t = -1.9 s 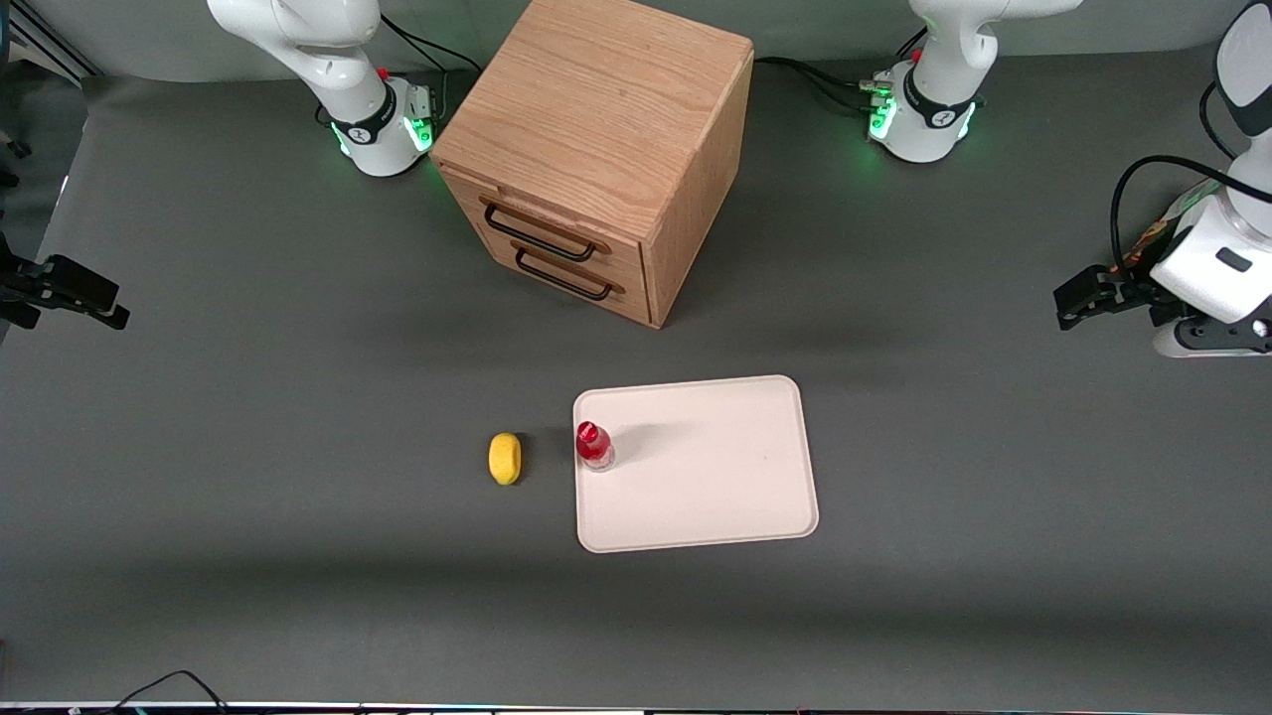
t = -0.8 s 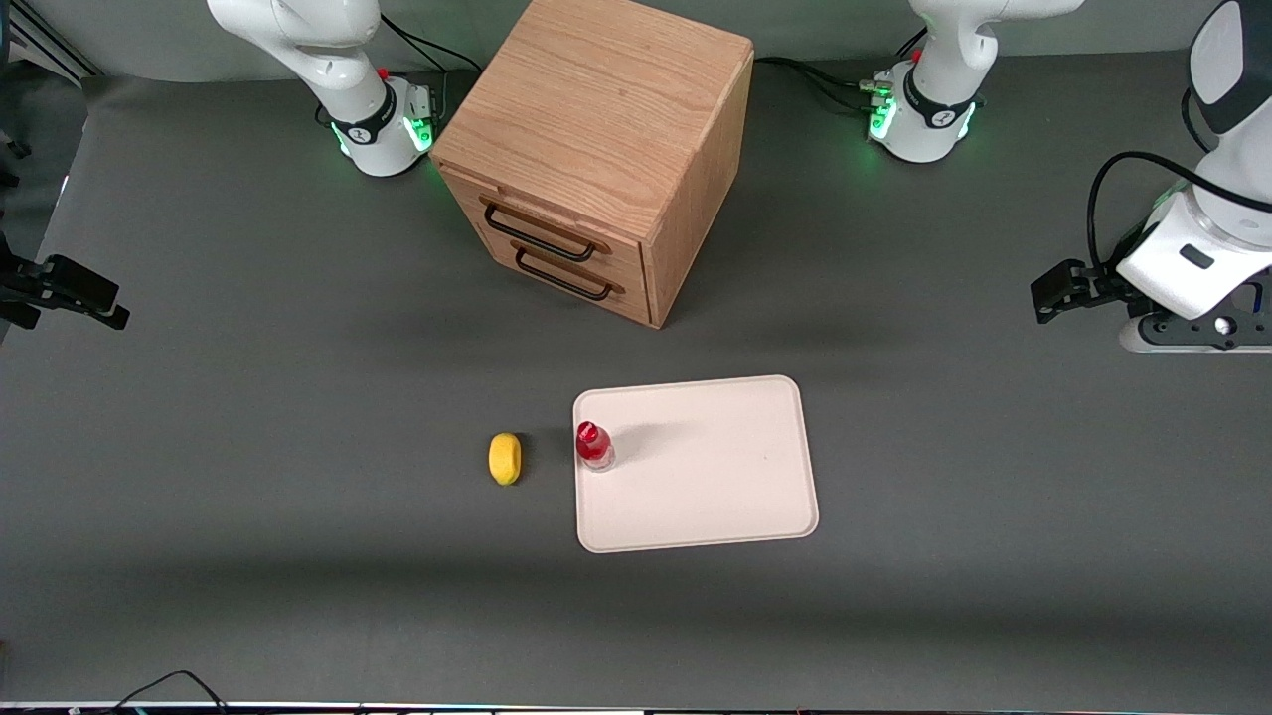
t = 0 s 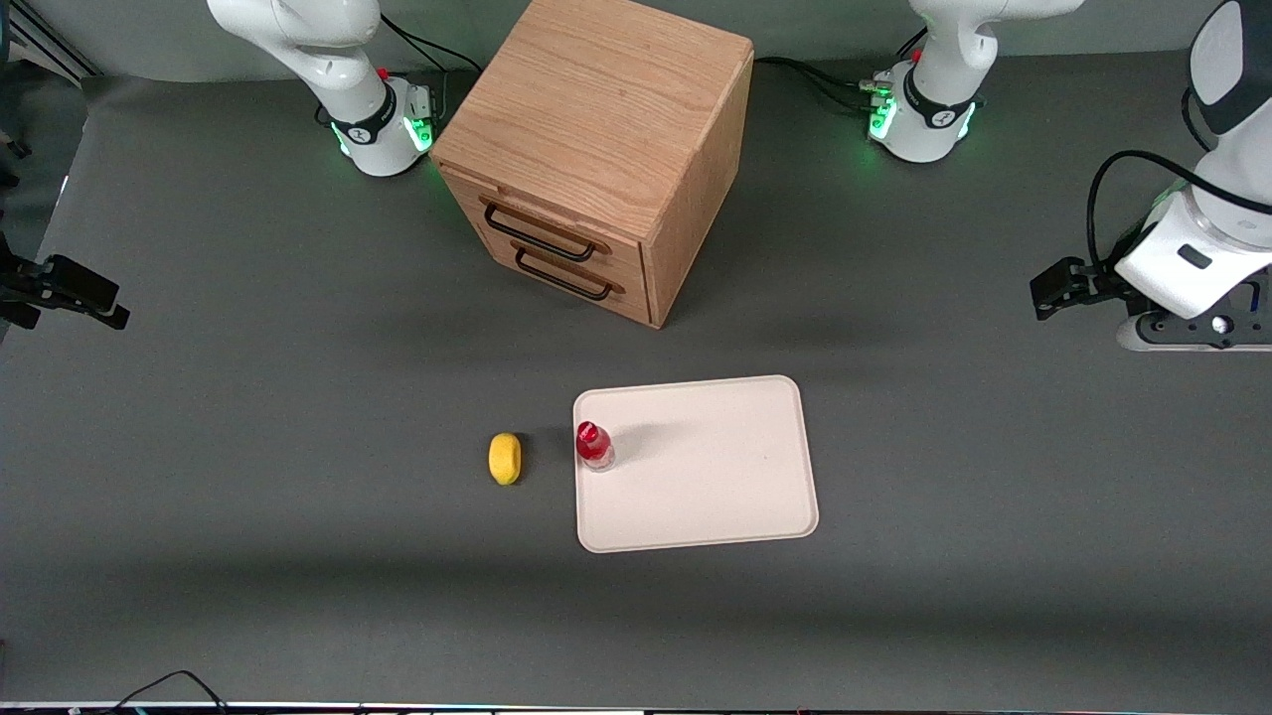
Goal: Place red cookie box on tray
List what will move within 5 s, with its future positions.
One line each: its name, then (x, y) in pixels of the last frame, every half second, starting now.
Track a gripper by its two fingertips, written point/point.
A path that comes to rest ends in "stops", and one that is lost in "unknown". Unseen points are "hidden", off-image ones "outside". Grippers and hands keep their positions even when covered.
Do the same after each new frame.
right gripper: (1127, 302)/(1175, 302) (1185, 294)/(1232, 294) outside outside outside outside (1226, 204)/(1250, 238) (1192, 201)/(1220, 234) (1180, 202)/(1212, 233) (1168, 207)/(1200, 234) (1166, 213)/(1192, 229)

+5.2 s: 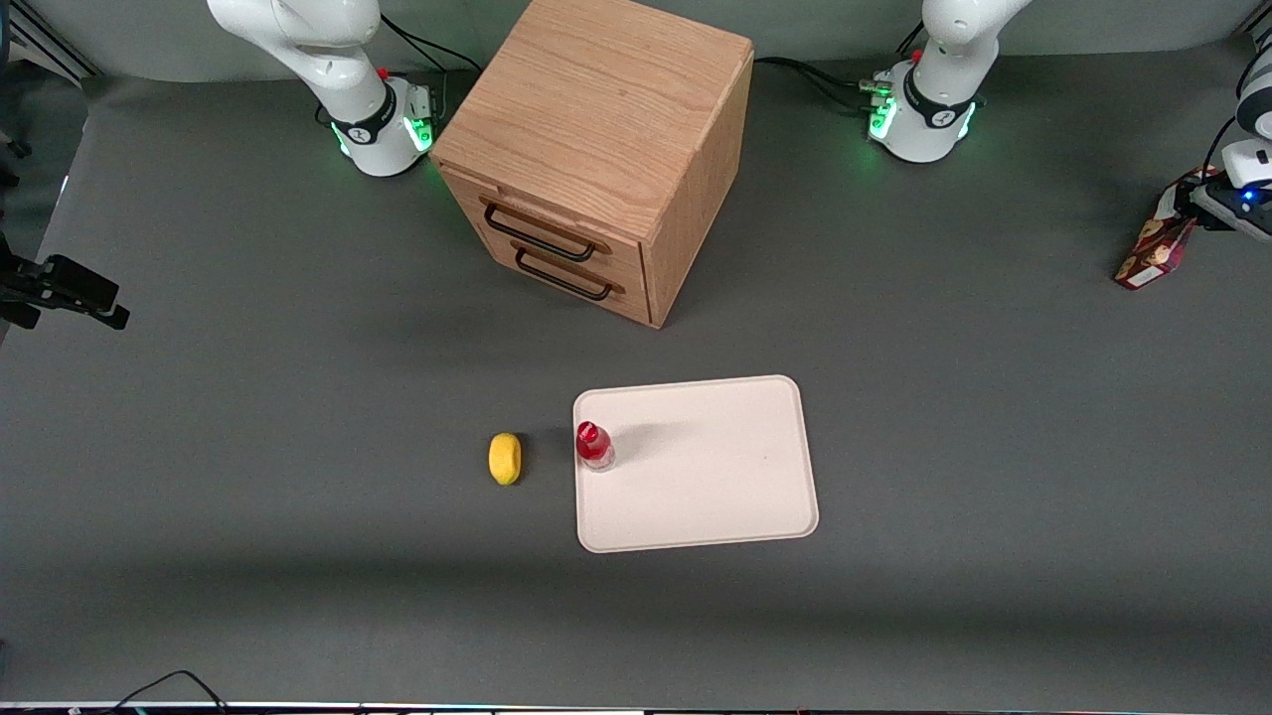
red cookie box: (1167, 230) (1224, 251) hidden hidden (1270, 278) (1125, 309) (953, 335) (847, 385) (802, 418) (787, 430) (773, 441)
right gripper: (1167, 214)/(1190, 226) (1226, 231)/(1252, 243) outside outside outside (1113, 302)/(1155, 302) (940, 331)/(976, 327) (835, 383)/(865, 379) (792, 418)/(820, 414) (776, 430)/(802, 426) (761, 441)/(787, 437)

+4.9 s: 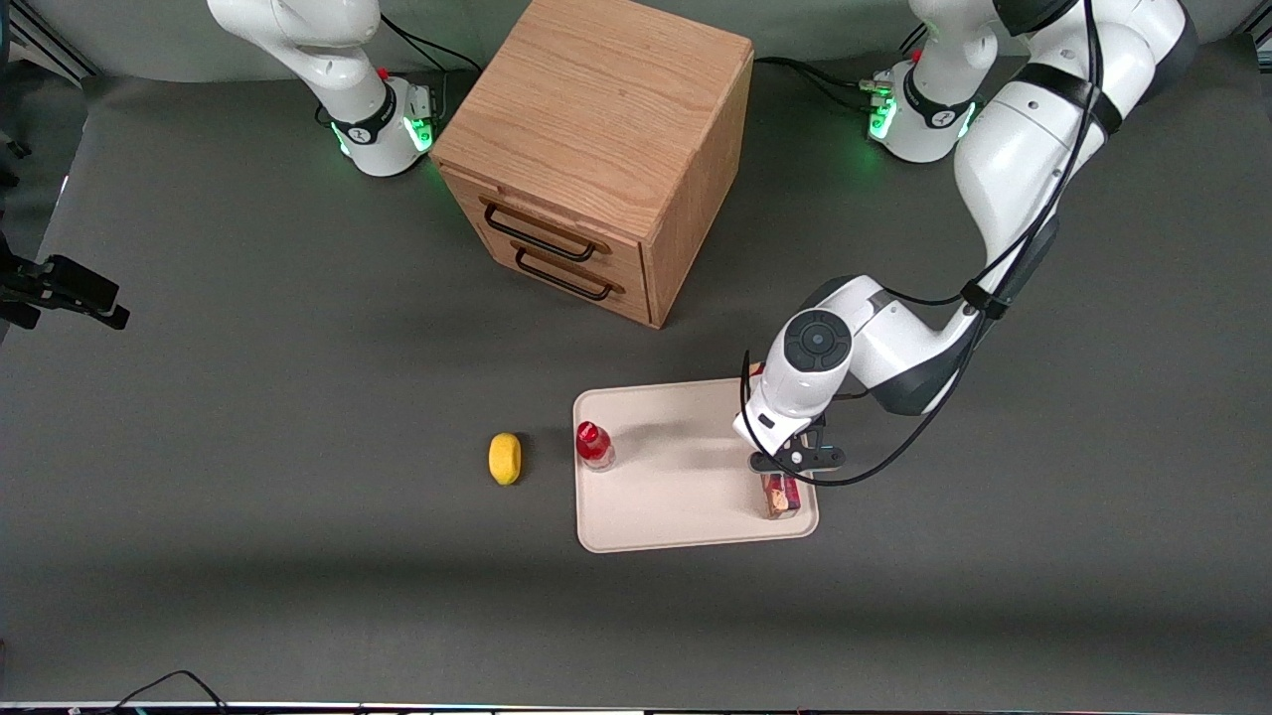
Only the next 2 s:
right gripper: (761, 441)/(787, 437) (760, 441)/(788, 437) (752, 441)/(800, 437) (805, 420)/(857, 418) (867, 391)/(922, 389)

